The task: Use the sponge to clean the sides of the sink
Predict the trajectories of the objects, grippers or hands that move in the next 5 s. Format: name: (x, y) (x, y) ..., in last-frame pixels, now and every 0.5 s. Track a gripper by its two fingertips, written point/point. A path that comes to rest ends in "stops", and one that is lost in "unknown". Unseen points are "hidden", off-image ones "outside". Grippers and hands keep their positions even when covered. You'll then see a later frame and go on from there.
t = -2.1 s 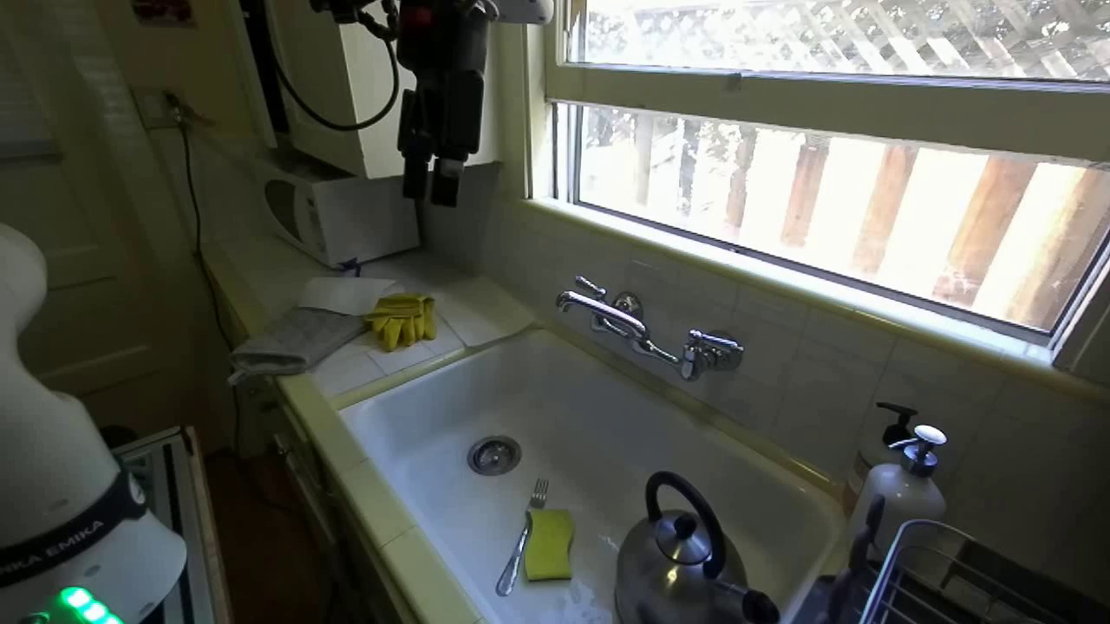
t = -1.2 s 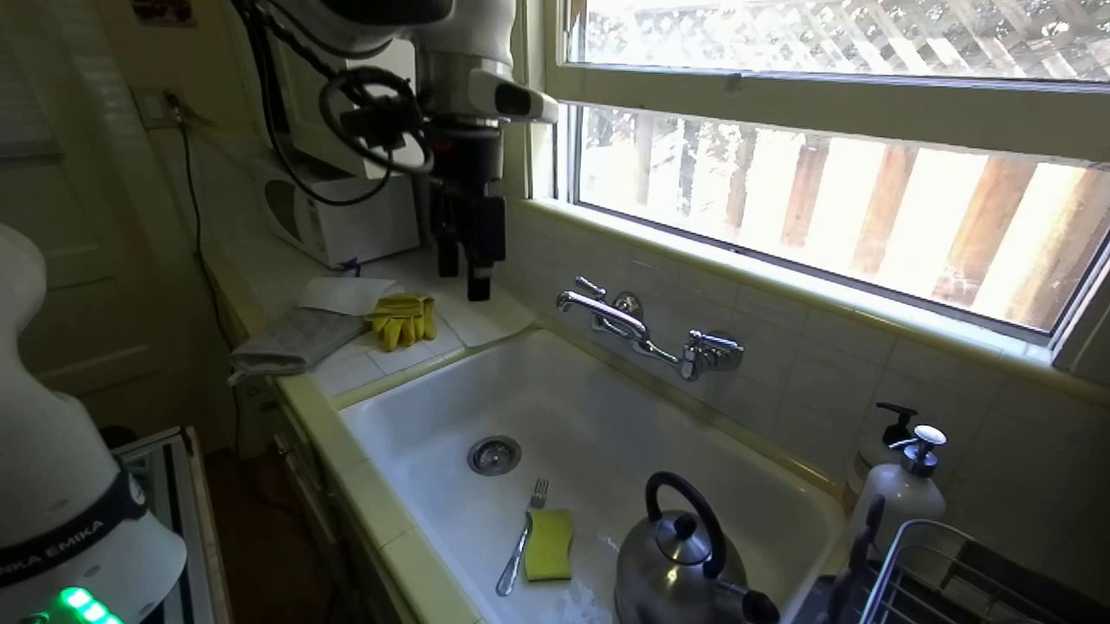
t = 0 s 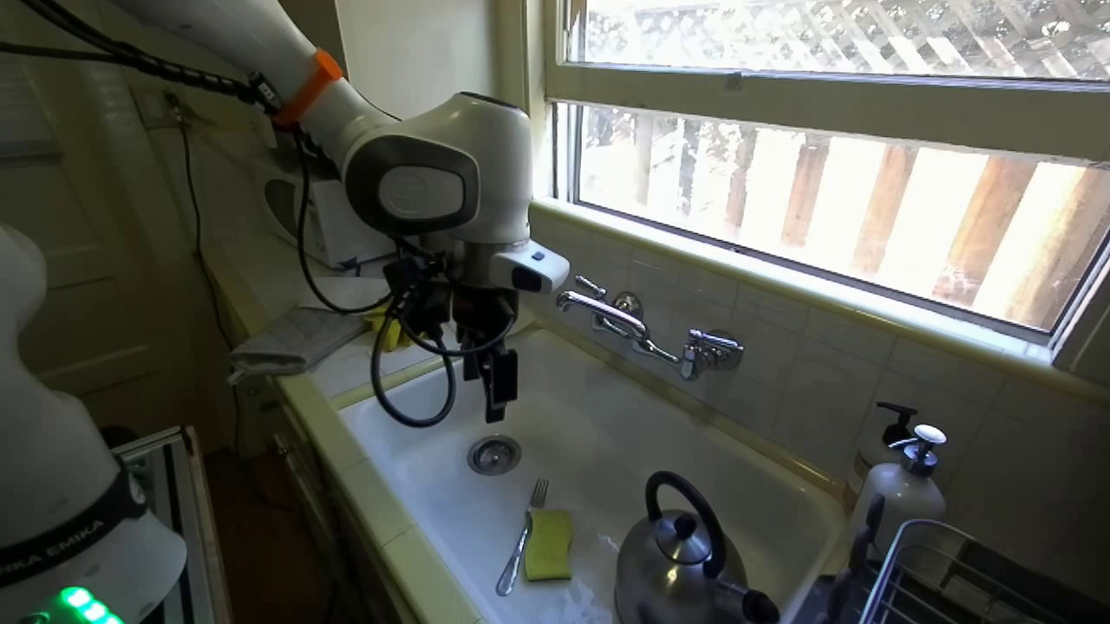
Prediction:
gripper: (495, 420)/(472, 382) (511, 441)/(489, 403) (530, 476)/(508, 437) (557, 498)/(534, 460) (562, 502)/(539, 464) (562, 502)/(539, 464) (566, 503)/(530, 473) (570, 522)/(525, 504) (575, 534)/(529, 519) stops

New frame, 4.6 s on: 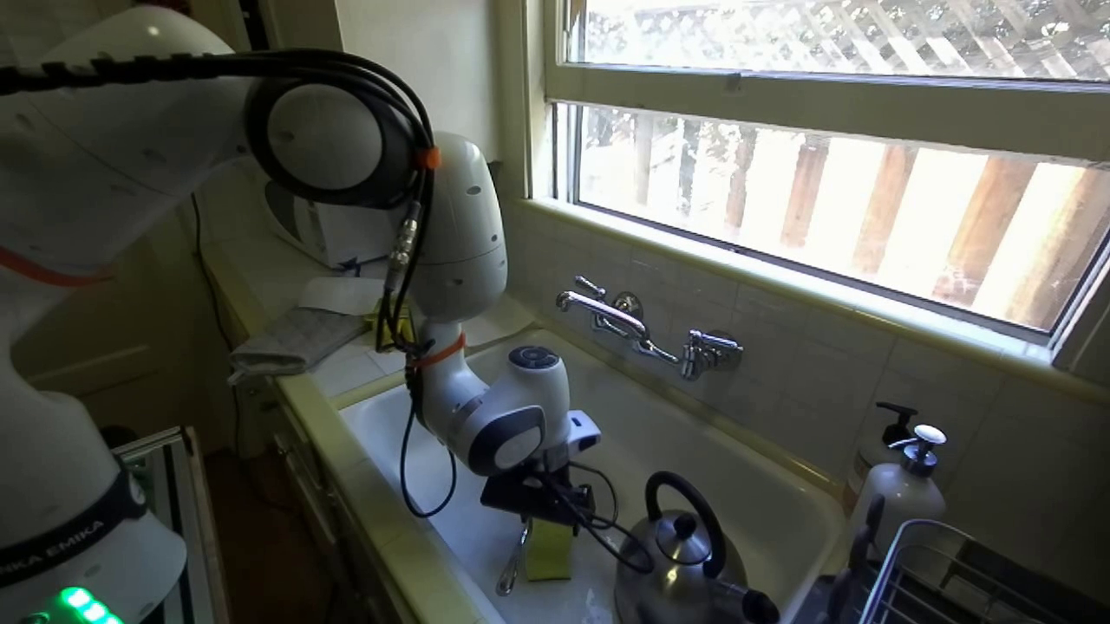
yellow sponge with dark scouring side: (550, 544) (550, 544) (552, 543) (555, 543) (553, 535) (537, 500) (516, 451) (485, 403) (451, 375) (420, 377) (404, 381)
gripper: (575, 530)/(527, 519) (579, 530)/(531, 525) (565, 533)/(541, 532) (551, 530)/(549, 530) (546, 520)/(544, 520) (533, 485)/(531, 485) (509, 439)/(508, 439) (476, 393)/(474, 393) (442, 363)/(441, 363) (411, 369)/(410, 369) (390, 374)/(388, 375)

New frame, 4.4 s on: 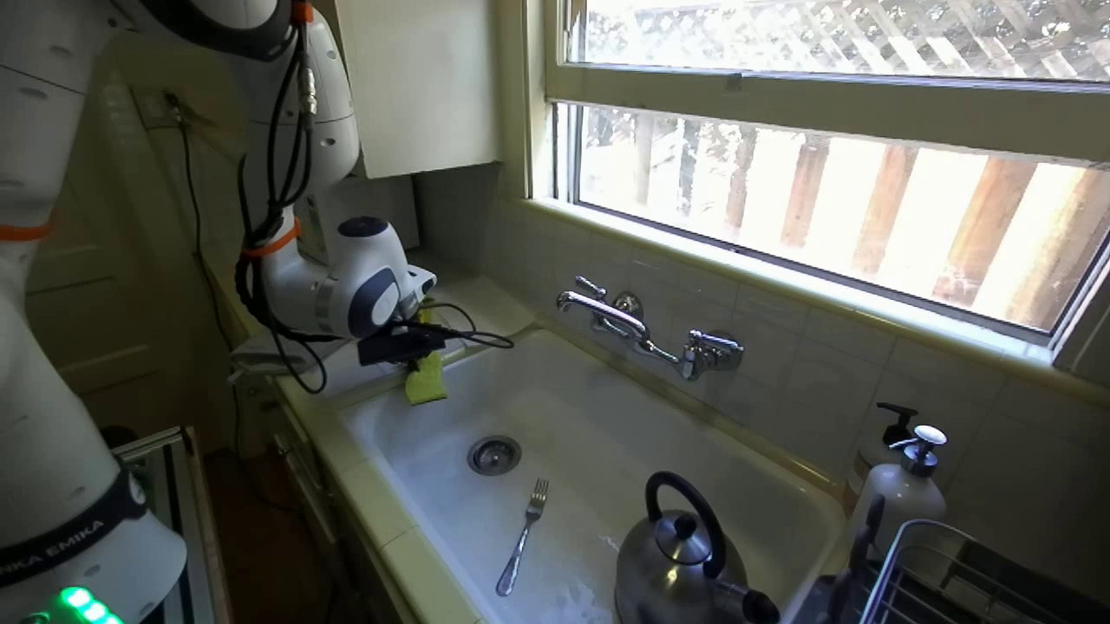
yellow sponge with dark scouring side: (423, 376) (407, 380) (391, 384) (389, 384) (411, 373) (427, 365) (446, 357) (460, 347) (466, 340) (453, 352) (431, 375)
gripper: (415, 368)/(414, 368) (395, 374)/(394, 374) (370, 377)/(368, 377) (374, 377)/(372, 378) (401, 364)/(400, 365) (416, 360)/(414, 360) (436, 352)/(435, 353) (451, 343)/(450, 344) (460, 337)/(459, 337) (448, 342)/(447, 342) (430, 357)/(429, 357)

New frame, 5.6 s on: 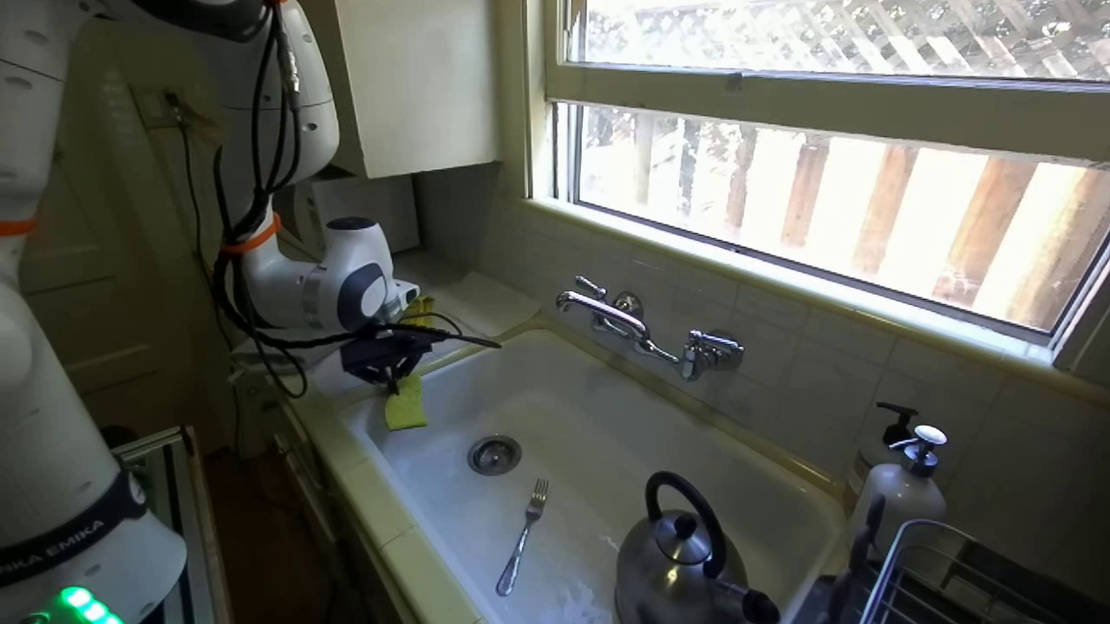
yellow sponge with dark scouring side: (404, 402) (391, 415) (392, 431) (403, 456) (414, 489) (428, 514) (445, 543) (465, 576) (491, 604) (513, 622) (508, 620)
gripper: (395, 391)/(393, 391) (378, 406)/(377, 407) (381, 420)/(379, 421) (396, 441)/(394, 441) (407, 477)/(405, 477) (422, 505)/(420, 504) (441, 528)/(439, 528) (464, 557)/(462, 557) (489, 590)/(487, 590) (510, 620)/(508, 619) outside

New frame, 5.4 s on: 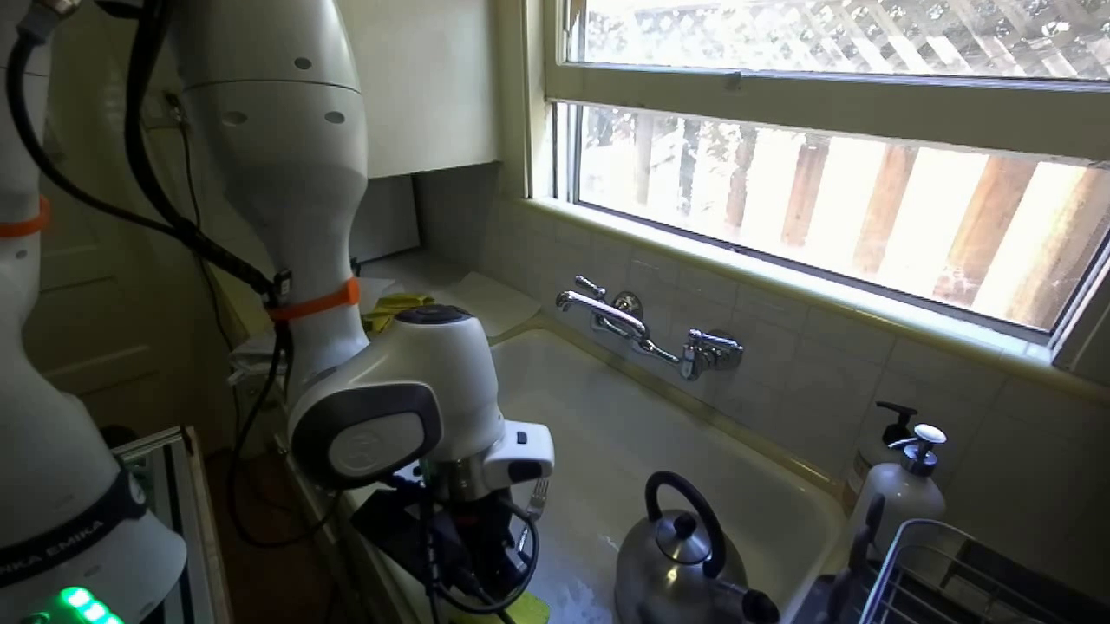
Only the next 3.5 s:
yellow sponge with dark scouring side: (505, 619) (491, 586) (525, 532) (547, 485) (554, 481) (569, 508) (575, 513) (581, 518)
gripper: (500, 606)/(498, 605) (495, 563)/(493, 562) (525, 510)/(523, 510) (546, 464)/(544, 464) (550, 458)/(547, 458) (562, 469)/(536, 465) (559, 475)/(516, 463) (539, 476)/(499, 458)

